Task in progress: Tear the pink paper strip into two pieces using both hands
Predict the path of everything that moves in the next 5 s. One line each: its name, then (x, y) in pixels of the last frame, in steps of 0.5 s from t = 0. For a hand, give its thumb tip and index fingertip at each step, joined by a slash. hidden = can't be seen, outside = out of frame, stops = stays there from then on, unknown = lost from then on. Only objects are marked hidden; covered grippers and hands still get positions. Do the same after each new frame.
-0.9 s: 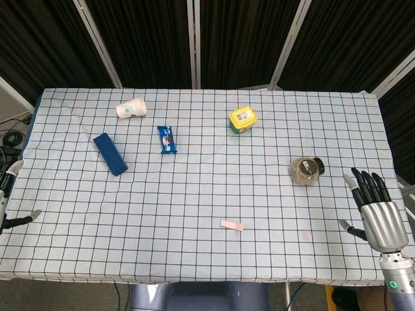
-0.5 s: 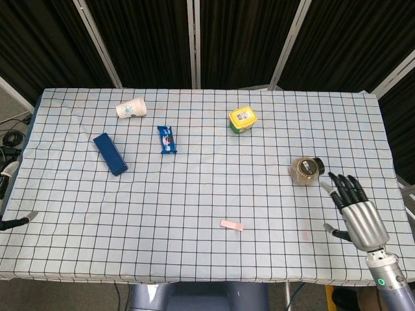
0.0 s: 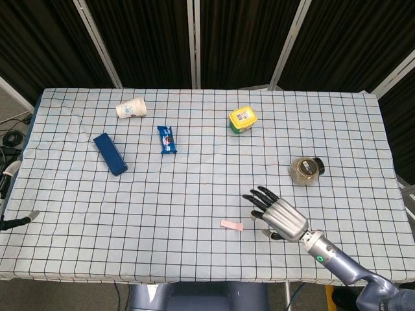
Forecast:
pink paper strip: (231, 225) (231, 225) (231, 225) (231, 225) (229, 227) (221, 231) (202, 220) (190, 210) (187, 204) stops
pink paper strip: (236, 226) (236, 226) (236, 226) (236, 226) (234, 228) (224, 229) (206, 219) (194, 209) (191, 203) stops
left robot hand: (39, 211)/(21, 161) (38, 211)/(19, 162) (38, 211)/(19, 162) (39, 211)/(20, 162) (43, 212)/(25, 162) (59, 213)/(48, 165) (112, 217)/(112, 176) (148, 218)/(154, 189) (167, 217)/(170, 196) (178, 218)/(181, 201) (182, 215)/(183, 203)
right robot hand: (262, 231)/(253, 220) (251, 231)/(244, 224) (244, 231)/(239, 226) (243, 229)/(240, 226) (240, 228)/(238, 226) (229, 225)/(227, 224) (209, 214)/(208, 214) (198, 204)/(197, 203) (196, 199)/(196, 199) stops

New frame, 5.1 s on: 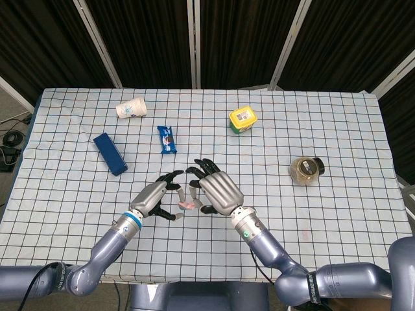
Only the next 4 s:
pink paper strip: (186, 205) (185, 207) (187, 205) (185, 203) (185, 201) (182, 199) (172, 196) (153, 194) (165, 191)
pink paper strip: (191, 205) (190, 207) (191, 203) (192, 204) (193, 202) (195, 202) (206, 203) (231, 197) (244, 196)
left robot hand: (183, 214)/(183, 203) (184, 211)/(183, 205) (182, 208)/(180, 205) (182, 206)/(180, 203) (180, 205)/(178, 203) (176, 201)/(174, 200) (167, 198)/(164, 196) (147, 196)/(145, 194) (105, 189)/(96, 155)
right robot hand: (195, 201)/(195, 201) (194, 203)/(193, 202) (196, 201)/(196, 200) (196, 201)/(195, 201) (198, 201)/(197, 201) (202, 203)/(201, 202) (210, 201)/(209, 200) (236, 196)/(235, 195) (276, 200)/(267, 169)

